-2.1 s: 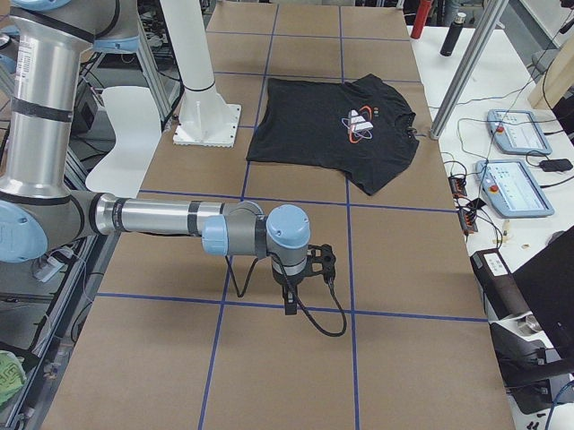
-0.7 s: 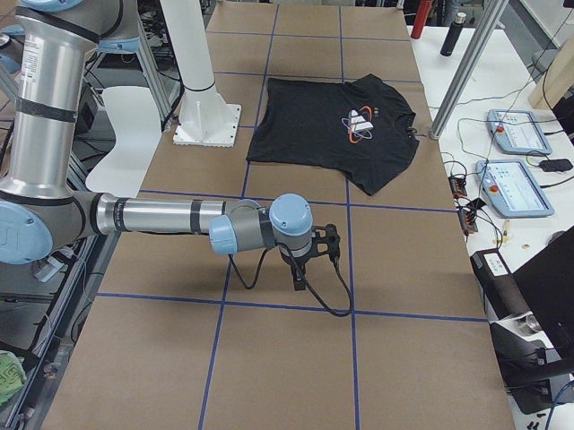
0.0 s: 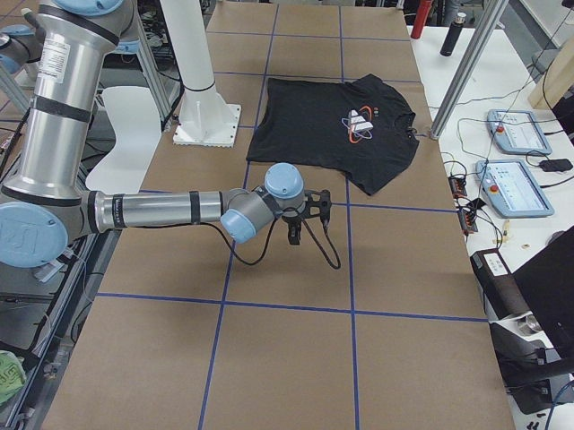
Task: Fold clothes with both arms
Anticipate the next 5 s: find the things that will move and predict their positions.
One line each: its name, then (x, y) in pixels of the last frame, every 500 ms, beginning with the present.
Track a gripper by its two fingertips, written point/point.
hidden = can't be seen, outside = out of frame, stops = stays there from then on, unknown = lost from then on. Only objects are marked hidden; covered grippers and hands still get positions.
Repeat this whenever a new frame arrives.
robot's left gripper: outside/(320, 2) (321, 15)/(315, 18) (312, 29)/(307, 32) stops
robot's right gripper: (298, 209)/(297, 237) (289, 181)/(285, 205) (281, 170)/(276, 192) (294, 172)/(289, 193) (327, 175)/(326, 195) (358, 176)/(358, 195) (373, 179)/(374, 195) (372, 186)/(373, 199) (371, 187)/(372, 197) (372, 190)/(372, 191) (376, 172)/(376, 172)

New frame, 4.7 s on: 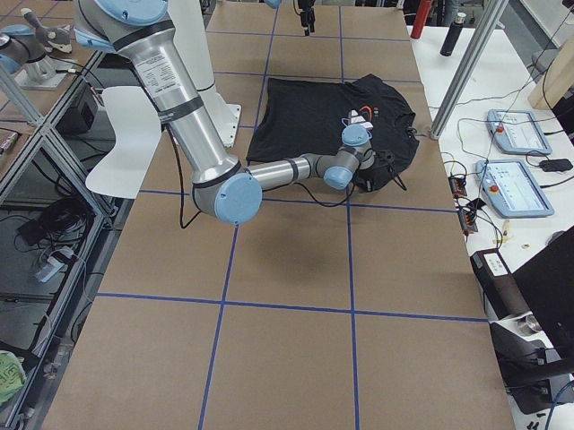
robot's left gripper: (312, 33)/(307, 36) (312, 33)/(307, 36) (312, 33)/(307, 36) (312, 33)/(307, 36) (319, 39)/(314, 42) (341, 49)/(338, 55) (368, 53)/(367, 60) (383, 58)/(382, 66) (379, 66)/(378, 73) (376, 70)/(376, 75) (375, 70)/(374, 74)
robot's right gripper: (373, 188)/(373, 188) (379, 157)/(379, 157) (381, 134)/(381, 134) (373, 129)/(373, 129) (371, 116)/(370, 126) (360, 114)/(358, 129) (341, 136)/(341, 152) (327, 150)/(328, 166) stops

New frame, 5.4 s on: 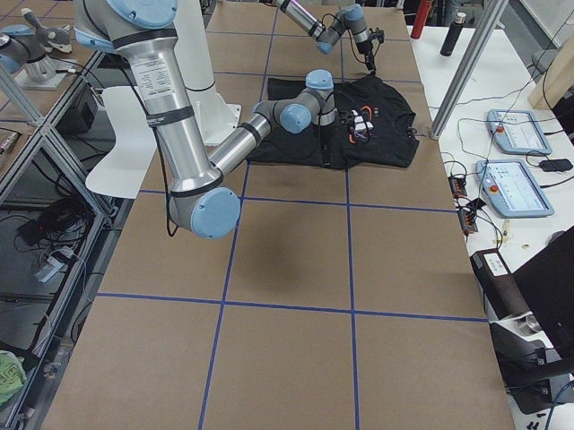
robot's left gripper: (374, 71)/(373, 75) (373, 73)/(372, 76) (372, 73)/(372, 76) (371, 73)/(370, 76) (370, 75)/(369, 77) (369, 77)/(369, 77) (372, 74)/(372, 74) (375, 81)/(375, 81) (367, 104)/(367, 104) (366, 107)/(368, 109) (357, 96)/(359, 102)

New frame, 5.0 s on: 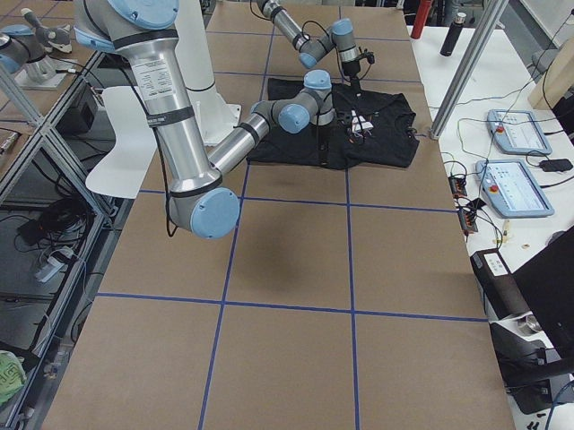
robot's left gripper: (358, 97)/(360, 102) (330, 79)/(330, 84) (299, 73)/(297, 78) (279, 74)/(277, 79) (270, 78)/(267, 82) stops
robot's right gripper: (325, 150)/(325, 167) (306, 142)/(303, 160) (278, 135)/(273, 152) (257, 133)/(251, 150) stops

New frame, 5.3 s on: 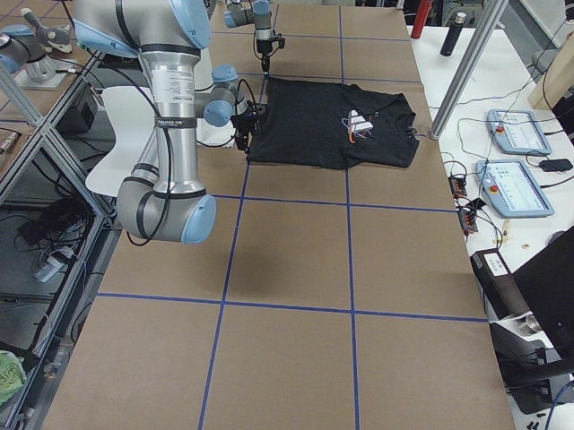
robot's right gripper: (254, 137)/(248, 153) (251, 142)/(245, 158) (249, 149)/(243, 164) (248, 155)/(245, 163) (248, 156)/(246, 163) (248, 156)/(246, 162) (248, 157)/(246, 162) (248, 156)/(246, 160) (249, 156)/(248, 160) (250, 158)/(249, 159) (248, 154)/(248, 154)

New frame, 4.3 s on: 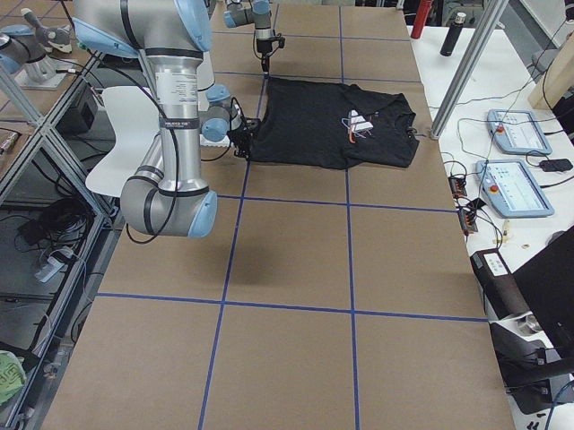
black printed T-shirt: (333, 125) (332, 125) (322, 123) (306, 122) (293, 120) (301, 121) (309, 123) (317, 124) (323, 124) (327, 124) (328, 125)
robot's left gripper: (267, 79)/(267, 79) (266, 79)/(266, 79) (255, 69)/(255, 69) (234, 50)/(234, 50) (235, 48)/(235, 48) (266, 47)/(266, 47) (292, 45)/(292, 45) (320, 52)/(320, 52) (340, 61)/(340, 61) (353, 69)/(353, 69) (361, 78)/(361, 78)
robot's right gripper: (250, 157)/(249, 160) (249, 156)/(249, 156) (237, 149)/(237, 149) (208, 136)/(208, 137) (224, 134)/(224, 135) (251, 139)/(251, 139) (275, 136)/(274, 137) (299, 136)/(299, 136) (325, 139)/(325, 139) (343, 144)/(343, 144) (354, 156)/(354, 156)

